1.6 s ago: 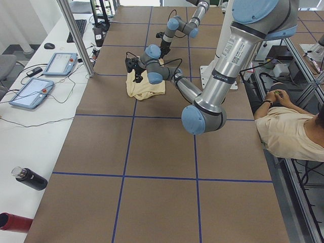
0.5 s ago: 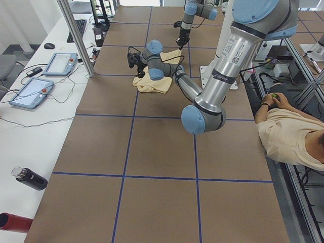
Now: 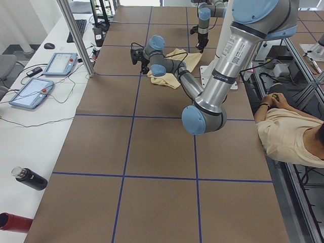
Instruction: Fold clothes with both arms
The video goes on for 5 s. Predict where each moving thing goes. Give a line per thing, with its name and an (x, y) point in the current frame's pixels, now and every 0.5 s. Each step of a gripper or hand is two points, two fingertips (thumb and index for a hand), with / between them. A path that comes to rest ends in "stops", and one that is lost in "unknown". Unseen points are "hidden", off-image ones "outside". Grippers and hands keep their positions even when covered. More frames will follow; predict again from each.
green-handled reacher tool: (274, 96) (273, 94) (272, 92) (270, 90) (269, 89) (267, 88) (268, 87) (268, 87) (271, 84) hidden hidden
human hand on the left: (273, 98)/(274, 95) (272, 95)/(273, 92) (270, 93)/(271, 90) (269, 92)/(270, 89) (268, 91)/(269, 88) (266, 90)/(267, 87) (266, 89)/(267, 86) (266, 89)/(267, 86) (270, 86)/(270, 83) (274, 82)/(274, 79) (277, 79)/(276, 76)
human hand on the right: (273, 99)/(272, 94) (272, 97)/(271, 91) (271, 95)/(270, 89) (270, 93)/(269, 87) (269, 91)/(268, 86) (268, 90)/(266, 85) (268, 89)/(266, 84) (268, 89)/(266, 84) (271, 87)/(269, 82) (275, 83)/(273, 78) (278, 79)/(275, 75)
robot's left gripper: (141, 72)/(139, 60) (154, 73)/(151, 61) (171, 83)/(167, 73) (180, 89)/(177, 81) (177, 88)/(175, 80) (177, 87)/(174, 81) (176, 88)/(174, 83) (176, 89)/(174, 83) (176, 89)/(174, 84) (175, 89)/(174, 86) (170, 87)/(170, 87)
robot's right gripper: (201, 53)/(202, 52) (197, 52)/(203, 49) (173, 43)/(182, 40) (156, 42)/(164, 40) (152, 44)/(160, 43) stops

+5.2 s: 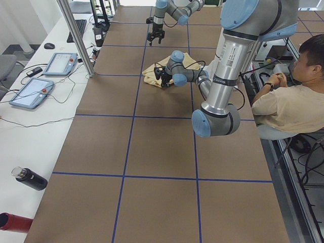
pale yellow shirt: (170, 69) (162, 75) (156, 81) stops
green-handled reacher tool: hidden hidden hidden hidden (272, 87) (271, 85) (269, 82) (268, 81) stops
human hand on the left: (278, 77)/(277, 74) (277, 78)/(276, 75) (276, 79)/(275, 76) (270, 83)/(267, 80) (263, 88)/(260, 85) stops
human hand on the right: (279, 77)/(276, 74) (279, 77)/(275, 74) (278, 77)/(275, 74) (279, 76)/(277, 71) (281, 75)/(280, 69) (277, 72)/(276, 67) (274, 70)/(271, 66) (272, 67)/(269, 64) (274, 65)/(271, 62) (275, 63)/(273, 59) (274, 65)/(271, 61)
robot's left gripper: (161, 86)/(161, 86) (130, 83)/(130, 83) (124, 84)/(124, 77) (128, 84)/(127, 76) stops
robot's right gripper: (151, 46)/(159, 44) (152, 47)/(160, 46) (158, 56)/(165, 55) (169, 65)/(178, 65) (175, 69)/(185, 70) (176, 72)/(186, 73) (177, 73)/(186, 73) (178, 72)/(187, 73) (180, 73)/(190, 73) (181, 74)/(189, 74) (184, 74)/(185, 74)

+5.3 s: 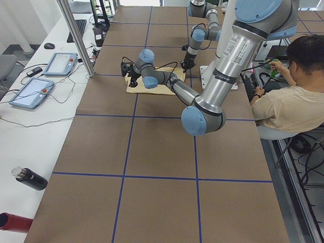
robot's left gripper: (130, 86)/(129, 77) (143, 85)/(141, 76) (175, 89)/(171, 81) (185, 92)/(181, 86) (188, 93)/(183, 87) (188, 92)/(184, 87) (187, 92)/(184, 88) (187, 90)/(186, 90) (187, 86)/(187, 85) (189, 75)/(189, 75) (167, 73)/(167, 73)
robot's right gripper: (184, 73)/(185, 73) (185, 69)/(185, 69) (187, 69)/(187, 69) (187, 69)/(187, 69) (187, 69)/(187, 69) (187, 68)/(187, 68) (187, 68)/(187, 68) (187, 68)/(187, 68) (188, 66)/(188, 66) (184, 57)/(184, 57) (162, 53)/(162, 53)

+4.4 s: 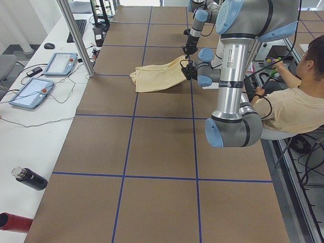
pale yellow shirt: (159, 76) (155, 77) (151, 78) (148, 78) (146, 79) stops
green-handled reacher tool: (268, 79) (266, 79) (265, 80) (262, 80) (262, 80) (261, 80) hidden hidden (262, 80) stops
human hand on the right: (272, 65)/(268, 61) (270, 66)/(266, 62) (267, 67)/(263, 64) (263, 69)/(259, 67) (261, 69)/(257, 69) (261, 69)/(256, 69) outside outside (265, 66)/(261, 63) stops
robot's left gripper: (189, 77)/(189, 77) (173, 73)/(173, 73) (151, 76)/(151, 76) (137, 81)/(137, 81) (126, 90)/(125, 86) (123, 92)/(120, 80) (116, 100)/(120, 88) (105, 129)/(115, 117) (95, 149)/(108, 136) (97, 153)/(110, 139) (97, 153)/(110, 139)
robot's right gripper: (186, 59)/(186, 59) (168, 53)/(168, 53) (149, 56)/(149, 56) (136, 62)/(136, 62) (125, 63)/(130, 63) (116, 53)/(126, 51) (124, 29)/(129, 26) (134, 9)/(135, 5) (138, 1)/outside (141, 1)/outside (143, 4)/outside

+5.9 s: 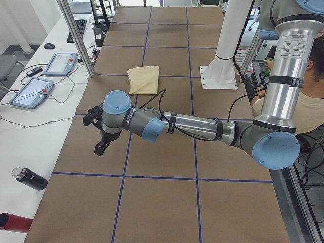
robot's left gripper: (101, 153)/(114, 139) (106, 155)/(118, 140) (108, 154)/(120, 139) (109, 153)/(120, 138) (109, 152)/(120, 138) (110, 153)/(122, 138) (117, 152)/(128, 137) (118, 151)/(130, 137) (118, 152)/(129, 137) (119, 152)/(130, 137) (125, 151)/(136, 137)

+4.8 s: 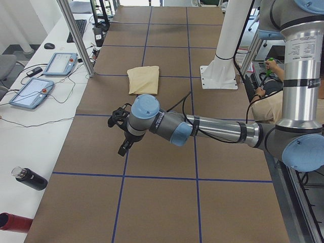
human hand on the right: (268, 65)/(265, 62) (269, 65)/(265, 62) (269, 65)/(265, 62) (269, 65)/(266, 62) (270, 65)/(266, 61) (270, 64)/(267, 61) (271, 66)/(267, 63) (270, 75)/(266, 72) (269, 84)/(265, 82) (272, 85)/(269, 83) (277, 85)/(275, 83)

